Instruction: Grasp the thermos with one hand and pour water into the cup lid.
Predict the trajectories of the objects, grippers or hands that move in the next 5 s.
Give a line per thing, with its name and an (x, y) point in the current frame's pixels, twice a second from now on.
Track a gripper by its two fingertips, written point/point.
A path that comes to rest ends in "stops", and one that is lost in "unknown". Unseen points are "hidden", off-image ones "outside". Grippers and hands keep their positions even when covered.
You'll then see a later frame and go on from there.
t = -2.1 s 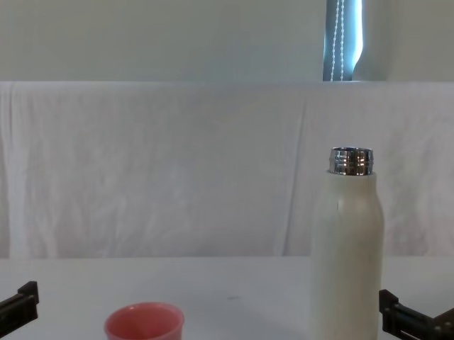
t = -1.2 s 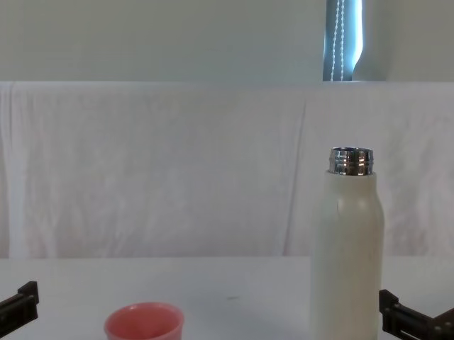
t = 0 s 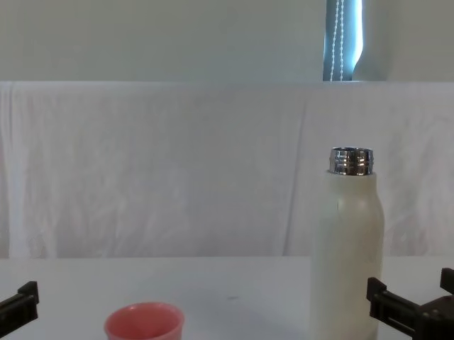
robot's right gripper: (371, 273)/(442, 269) (347, 273)/(415, 268) (331, 265)/(396, 258) (325, 256)/(388, 251) (323, 249)/(385, 246) (319, 248)/(380, 245) (311, 245)/(371, 242) (307, 245)/(367, 241) stops

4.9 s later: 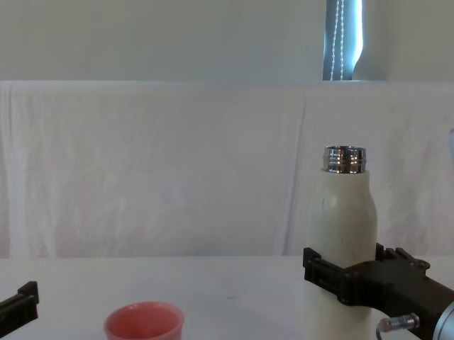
white thermos with steel neck: (341, 259) (337, 248) (337, 234) (336, 218) (331, 204) (321, 198) (308, 198) (300, 207) (291, 216) (280, 228) (271, 237)
robot's right gripper: (308, 245)/(366, 241) (302, 233)/(359, 228) (302, 216)/(359, 209) (303, 207)/(359, 191) (296, 199)/(351, 174) (285, 204)/(337, 164) (274, 212)/(319, 162) (265, 224)/(303, 166) (265, 236)/(298, 176) (253, 252)/(284, 190) (243, 261)/(273, 196)

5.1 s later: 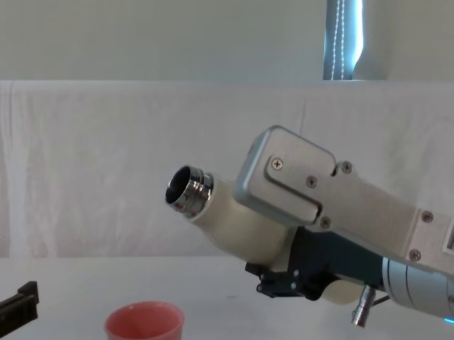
white thermos with steel neck: (269, 239) (267, 246) (265, 254) (263, 260) (262, 264) (262, 266) (255, 263) (258, 256) stops
robot's right gripper: (243, 264)/(272, 199) (240, 274)/(266, 208) (238, 286)/(261, 219) (242, 294)/(259, 226) (244, 300)/(256, 229) (245, 303)/(255, 232) (241, 301)/(248, 229) (244, 294)/(249, 223) stops

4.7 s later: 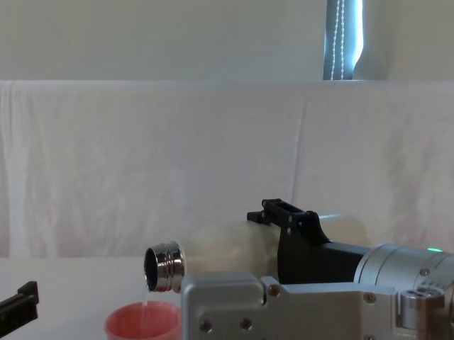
white thermos with steel neck: (256, 255) (258, 254) (259, 251) (259, 250) (260, 249) (261, 248) (261, 247) (261, 248) (262, 248) (262, 247) (261, 241)
robot's right gripper: (245, 294)/(246, 223) (247, 293)/(247, 222) (248, 290)/(247, 219) (247, 290)/(246, 219) (249, 289)/(247, 218) (250, 288)/(248, 217) (250, 287)/(248, 216) (249, 288)/(247, 217) (251, 289)/(249, 218) (245, 286)/(254, 214) (240, 274)/(257, 204)

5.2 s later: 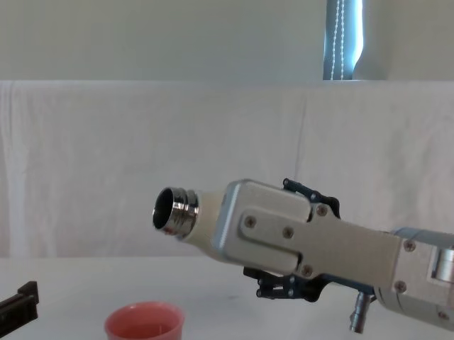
white thermos with steel neck: (260, 237) (261, 231) (268, 223) (284, 212) (311, 218) (340, 229) (353, 238) (363, 248) (368, 252) stops
robot's right gripper: (240, 268)/(261, 199) (238, 254)/(267, 188) (241, 245)/(276, 183) (253, 224)/(299, 173) (274, 210)/(328, 177) (309, 216)/(365, 201) (327, 227)/(383, 220) (336, 234)/(391, 228) (339, 236)/(394, 231) stops

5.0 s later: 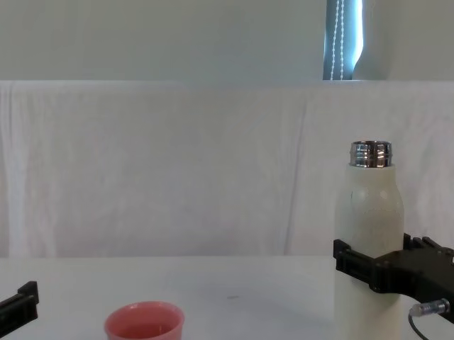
robot's right gripper: (339, 237)/(394, 232) (339, 237)/(394, 232) (337, 237)/(396, 231) (337, 237)/(395, 231) (340, 240)/(398, 234) (347, 241)/(406, 235) (344, 244)/(403, 237) (344, 245)/(402, 237) (349, 250)/(409, 242) (357, 263)/(419, 253) (346, 285)/(409, 273)

